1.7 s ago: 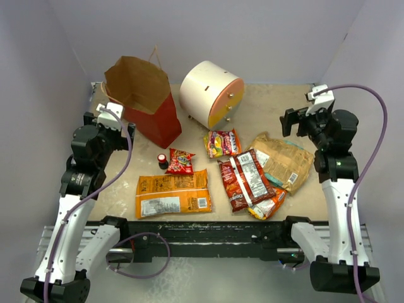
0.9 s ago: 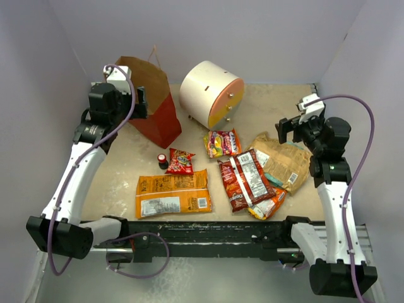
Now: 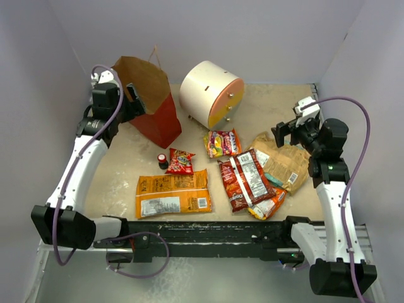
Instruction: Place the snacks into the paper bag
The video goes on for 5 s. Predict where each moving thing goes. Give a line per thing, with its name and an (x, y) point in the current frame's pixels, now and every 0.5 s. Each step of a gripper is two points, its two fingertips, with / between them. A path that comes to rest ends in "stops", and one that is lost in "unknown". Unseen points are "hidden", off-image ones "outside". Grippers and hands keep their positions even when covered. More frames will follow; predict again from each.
red paper bag: (144, 101) (142, 101) (146, 100) (145, 101) (143, 102) (139, 103) (139, 103) (144, 111) (148, 119) stops
robot's left gripper: (125, 112)/(144, 105) (131, 115)/(142, 110) (128, 109)/(133, 108) (126, 107)/(126, 107) (123, 111)/(124, 111) (117, 109)/(125, 111) (121, 113)/(121, 113) (119, 117)/(119, 117) (124, 121)/(124, 121) (123, 119)/(126, 122) (110, 101)/(129, 116)
robot's right gripper: (272, 128)/(296, 116) (272, 128)/(295, 116) (271, 129)/(293, 117) (270, 130)/(293, 117) (271, 130)/(293, 117) (270, 132)/(291, 119) (270, 132)/(291, 119) (270, 132)/(291, 119) (269, 132)/(291, 119) (264, 141)/(282, 127) (247, 151)/(261, 134)

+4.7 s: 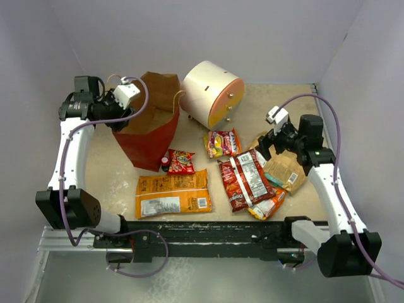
small red snack packet: (181, 162) (181, 162) (181, 162) (181, 162) (181, 162) (179, 162) (179, 159) (180, 150) (170, 124) (144, 106) (139, 107)
robot's left gripper: (119, 113)/(128, 124) (107, 90)/(129, 106) (163, 134)/(167, 158) (188, 161)/(184, 180) (196, 166)/(193, 179) (193, 169)/(192, 175) (194, 169)/(194, 169) (198, 146)/(198, 146) (188, 119)/(188, 119) (157, 101)/(157, 101) (157, 92)/(157, 92)
robot's right gripper: (255, 147)/(271, 131) (244, 151)/(257, 134) (248, 146)/(263, 130) (257, 142)/(275, 127) (261, 140)/(279, 126) stops

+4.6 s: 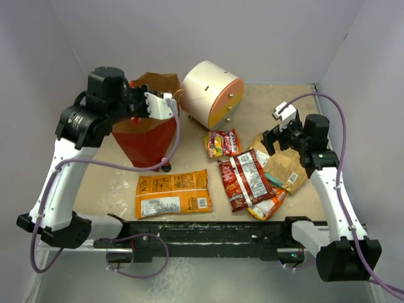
small red snack packet: (136, 104) (140, 108) (141, 116) (141, 124) (142, 130) hidden hidden hidden hidden hidden hidden
robot's left gripper: (149, 94)/(149, 94) (157, 91)/(157, 91) (155, 102)/(155, 102) (155, 118)/(155, 118) (155, 126)/(155, 126) (153, 126)/(155, 129) (142, 107)/(151, 117) (134, 88)/(150, 102) (135, 90)/(154, 107) (136, 91)/(155, 109) (137, 91)/(156, 111)
robot's right gripper: (262, 140)/(280, 126) (261, 140)/(280, 125) (261, 140)/(280, 125) (261, 140)/(280, 125) (261, 140)/(280, 125) (261, 140)/(280, 125) (261, 140)/(279, 125) (245, 139)/(257, 129) (236, 140)/(243, 135) (234, 146)/(238, 144) (234, 144)/(234, 144)

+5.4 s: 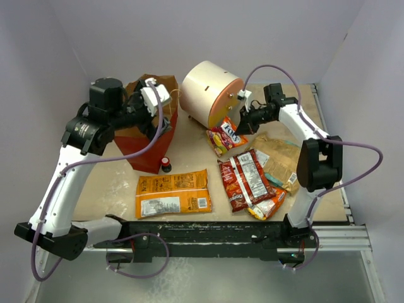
colourful Fox's candy bag: (225, 136) (228, 132) (229, 132) (226, 140) (224, 147) (215, 138) (204, 127) (171, 101) (143, 81) (151, 101) (156, 110)
robot's left gripper: (158, 103)/(172, 127) (185, 116)/(191, 141) (205, 113)/(208, 137) (230, 120)/(229, 142) (230, 134)/(229, 139) (228, 137)/(228, 137) (207, 116)/(207, 116) (150, 68)/(150, 68) (140, 66)/(140, 66) (153, 84)/(153, 84) (159, 90)/(159, 90)
robot's right gripper: (234, 134)/(234, 134) (237, 133)/(237, 132) (242, 128)/(242, 128) (238, 135)/(238, 135) (237, 140)/(237, 139) (238, 146)/(240, 135) (252, 143)/(263, 125) (252, 140)/(264, 124) (252, 143)/(264, 128) stops

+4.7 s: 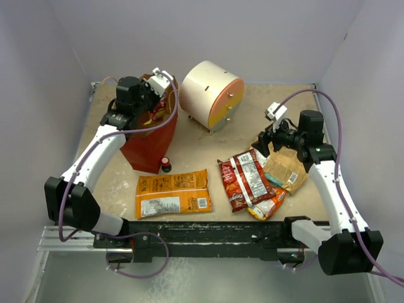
colourful Fox's candy bag: (155, 109) (156, 112) (158, 114) (158, 117) stops
dark red chip bag: (246, 180) (246, 180) (246, 180) (246, 180) (246, 180) (246, 180) (245, 179) (244, 177) (241, 172) stops
robot's left gripper: (157, 93)/(157, 93) (161, 91)/(161, 91) (162, 95)/(162, 95) (159, 95)/(163, 99) (148, 88)/(157, 96) (137, 83)/(155, 98) (134, 85)/(154, 100) (132, 85)/(153, 100) (130, 84)/(151, 100) (128, 85)/(149, 101) (126, 90)/(146, 106)
robot's right gripper: (252, 144)/(265, 129) (252, 144)/(264, 130) (251, 145)/(264, 130) (251, 145)/(264, 131) (255, 150)/(266, 136) (258, 182)/(261, 166) (256, 199)/(256, 182) (250, 186)/(252, 175) (237, 165)/(242, 152) (242, 194)/(239, 178) (244, 211)/(238, 198)

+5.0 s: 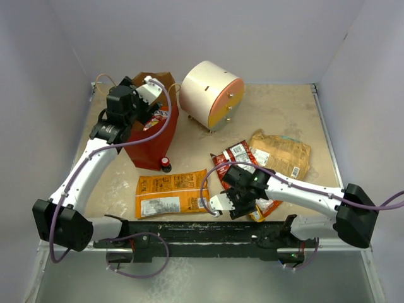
dark red chip bag: (241, 172) (241, 172) (241, 172) (241, 172) (241, 172) (235, 165) (232, 161) stops
small yellow candy packet: (253, 210) (253, 210) (253, 210) (253, 210) (254, 209) (252, 207) (252, 207) (252, 208) (251, 207) (242, 193) (231, 168)
robot's left gripper: (126, 90)/(146, 106) (124, 92)/(144, 107) (123, 90)/(143, 105) (122, 91)/(143, 106) (122, 92)/(142, 107) (121, 91)/(142, 107) (122, 92)/(142, 108) (122, 92)/(142, 108) (122, 92)/(143, 108) (125, 89)/(145, 106) (149, 92)/(165, 112)
robot's right gripper: (244, 211)/(238, 198) (249, 210)/(243, 201) (243, 205)/(243, 205) (248, 202)/(247, 199) (253, 210)/(249, 203) (245, 207)/(240, 195) (241, 198)/(239, 186) (244, 204)/(241, 190) (241, 197)/(241, 193) (237, 189)/(237, 189) (223, 154)/(223, 154)

